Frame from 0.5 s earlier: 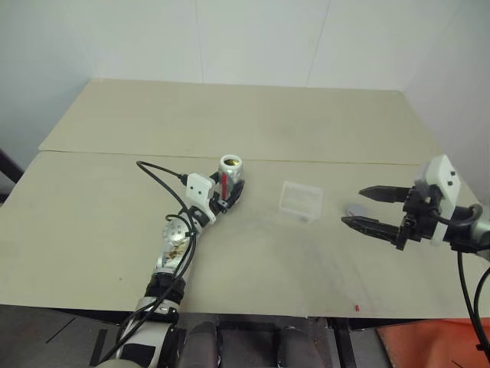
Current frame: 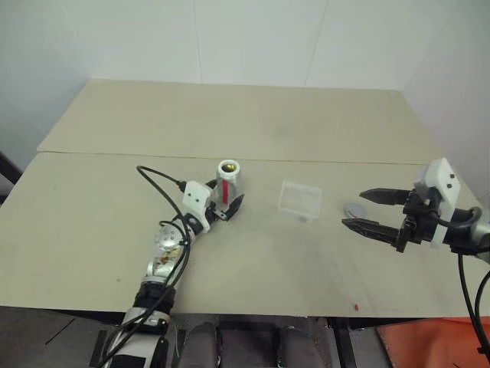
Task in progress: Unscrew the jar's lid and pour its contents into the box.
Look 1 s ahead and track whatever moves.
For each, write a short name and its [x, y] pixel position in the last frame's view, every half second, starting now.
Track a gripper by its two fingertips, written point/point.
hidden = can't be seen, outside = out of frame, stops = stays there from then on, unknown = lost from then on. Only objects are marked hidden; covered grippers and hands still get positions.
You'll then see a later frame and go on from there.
left gripper: [220, 179]/[244, 195] [194, 200]/[207, 227] [168, 166]/[171, 200]
right gripper: [359, 195]/[341, 221] [359, 198]/[341, 225] [365, 203]/[351, 230]

